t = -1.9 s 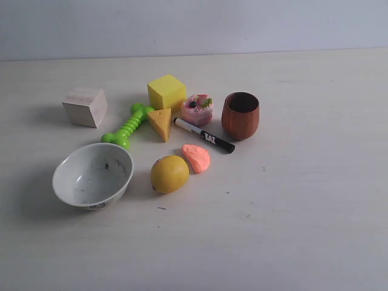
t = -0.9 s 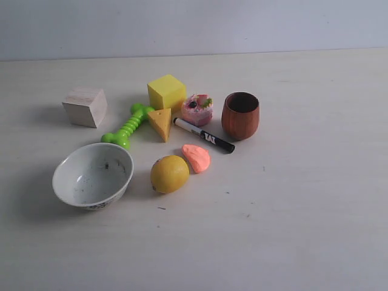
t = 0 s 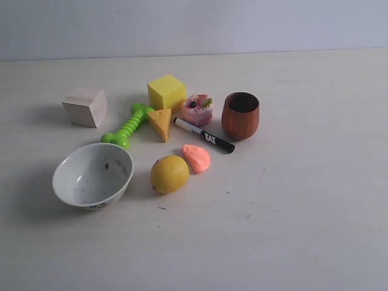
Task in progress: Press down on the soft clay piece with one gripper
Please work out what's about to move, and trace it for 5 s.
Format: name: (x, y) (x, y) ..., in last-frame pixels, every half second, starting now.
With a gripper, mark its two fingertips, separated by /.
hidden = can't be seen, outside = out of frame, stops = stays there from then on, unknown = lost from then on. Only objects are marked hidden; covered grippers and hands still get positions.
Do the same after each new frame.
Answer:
robot's right gripper: outside outside outside outside (356, 62)/(356, 62) (325, 72)/(325, 72) (364, 73)/(365, 73) (278, 101)/(278, 101) (218, 126)/(218, 126) (195, 115)/(195, 115) (177, 94)/(178, 94)

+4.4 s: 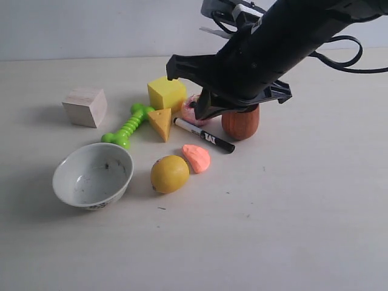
robot's right gripper: (197, 117)/(197, 117) (179, 95)/(179, 95) (174, 107)/(174, 107) (191, 125)/(191, 125) (197, 132)/(197, 132) (194, 140)/(194, 140) (197, 139)/(197, 139) (194, 133)/(194, 133) (194, 143)/(194, 143) (196, 149)/(196, 149) (193, 153)/(194, 153)

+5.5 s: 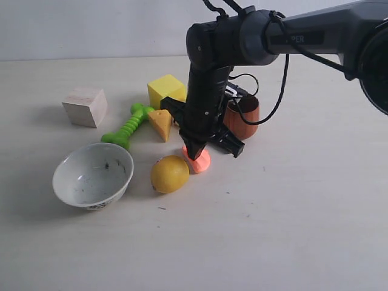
robot's right gripper: (194, 158)/(194, 158) (193, 161)/(193, 161) (194, 165)/(194, 165) (194, 166)/(194, 166) (194, 163)/(194, 164) (200, 157)/(200, 157) (195, 162)/(196, 163) (191, 160)/(199, 164) (189, 159)/(199, 165) (192, 154)/(196, 155) (197, 149)/(198, 149)

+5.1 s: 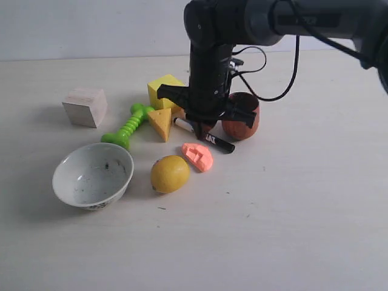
robot's right gripper: (201, 139)/(202, 140) (225, 98)/(225, 98) (264, 100)/(264, 100) (290, 71)/(290, 71) (348, 25)/(348, 25) outside outside outside outside outside outside

